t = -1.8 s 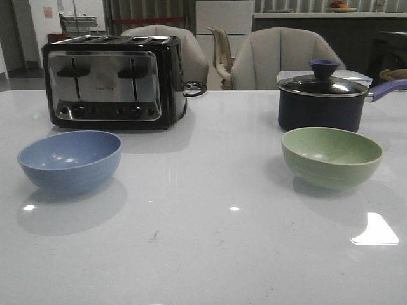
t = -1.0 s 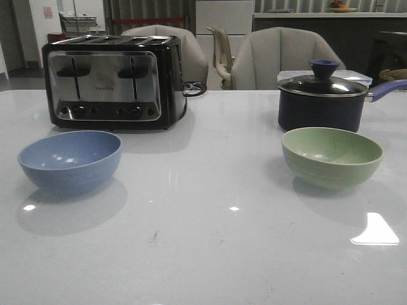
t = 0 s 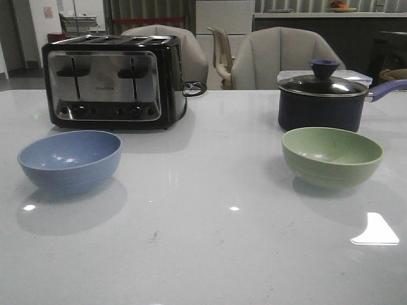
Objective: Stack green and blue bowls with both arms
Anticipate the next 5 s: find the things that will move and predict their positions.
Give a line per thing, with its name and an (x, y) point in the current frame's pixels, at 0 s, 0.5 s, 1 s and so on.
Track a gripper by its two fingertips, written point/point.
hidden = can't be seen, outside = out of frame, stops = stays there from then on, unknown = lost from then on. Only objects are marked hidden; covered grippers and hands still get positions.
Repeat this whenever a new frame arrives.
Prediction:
green bowl: (332, 158) (332, 158) (333, 158) (333, 157) (266, 151) (201, 178) (186, 198) stops
robot's left gripper: outside outside outside outside outside outside outside outside outside (5, 157)/(45, 159) (34, 174)/(52, 174)
robot's right gripper: outside outside outside (363, 164)/(390, 167) (330, 114)/(344, 115) (224, 196)/(238, 195) (269, 71)/(302, 68) (397, 95)/outside outside stops

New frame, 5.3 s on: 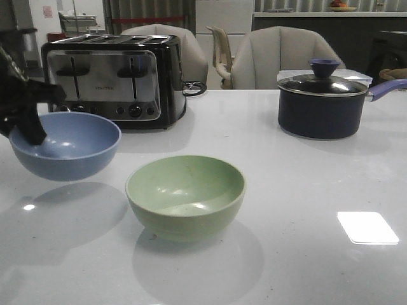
blue bowl: (65, 146) (126, 111) (157, 114) (168, 142) (178, 171) stops
robot's left gripper: (31, 150)/(41, 149) (67, 77)/(77, 77) (147, 144)/(157, 145) (140, 134)/(175, 137) outside outside outside outside outside outside outside

